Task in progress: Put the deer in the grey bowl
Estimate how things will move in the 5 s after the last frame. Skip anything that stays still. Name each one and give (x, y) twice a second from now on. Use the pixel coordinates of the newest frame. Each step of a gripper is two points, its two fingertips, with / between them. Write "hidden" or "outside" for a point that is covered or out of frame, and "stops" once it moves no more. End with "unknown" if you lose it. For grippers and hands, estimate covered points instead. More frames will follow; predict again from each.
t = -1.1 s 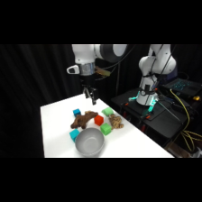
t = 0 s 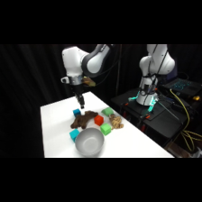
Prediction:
brown plush deer: (83, 120) (83, 120) (83, 120) (83, 120) (83, 119) (79, 113) (74, 103) (74, 108) (83, 121) (88, 127) (92, 130)
robot gripper: (83, 108)/(79, 102) (85, 112)/(82, 106) (88, 116)/(85, 110) (90, 119)/(87, 113) (89, 117)/(87, 113) (86, 110)/(84, 107) (80, 99)/(79, 97) (84, 102)/(81, 99) (92, 114)/(89, 110) (96, 119)/(93, 116) (99, 123)/(96, 120)

